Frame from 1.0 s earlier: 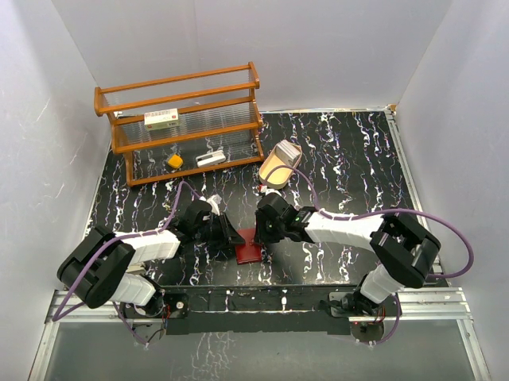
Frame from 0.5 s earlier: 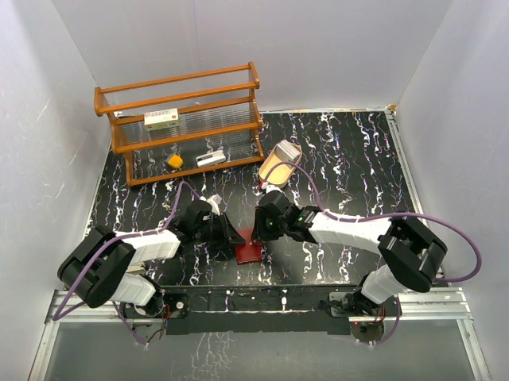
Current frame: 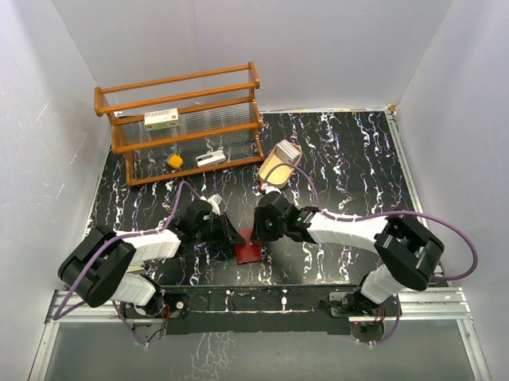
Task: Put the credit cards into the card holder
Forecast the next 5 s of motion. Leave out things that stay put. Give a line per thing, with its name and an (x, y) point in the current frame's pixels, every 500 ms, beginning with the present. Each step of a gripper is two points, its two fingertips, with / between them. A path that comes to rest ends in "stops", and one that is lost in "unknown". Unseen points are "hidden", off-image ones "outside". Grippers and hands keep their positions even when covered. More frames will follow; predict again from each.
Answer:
robot's left gripper: (242, 242)/(244, 241) (243, 242)/(244, 241) (243, 241)/(245, 241) (243, 241)/(245, 240) (243, 241)/(245, 240) (244, 241)/(245, 240) (233, 242)/(236, 241) (229, 245)/(233, 243) (223, 222)/(231, 218) (200, 191)/(226, 185) (181, 201)/(206, 197)
robot's right gripper: (252, 237)/(256, 237) (250, 239)/(254, 239) (251, 241)/(254, 240) (251, 241)/(253, 241) (251, 241)/(253, 241) (251, 242)/(253, 241) (250, 241)/(252, 240) (248, 238)/(251, 237) (250, 223)/(264, 218) (257, 193)/(289, 188) (275, 195)/(305, 194)

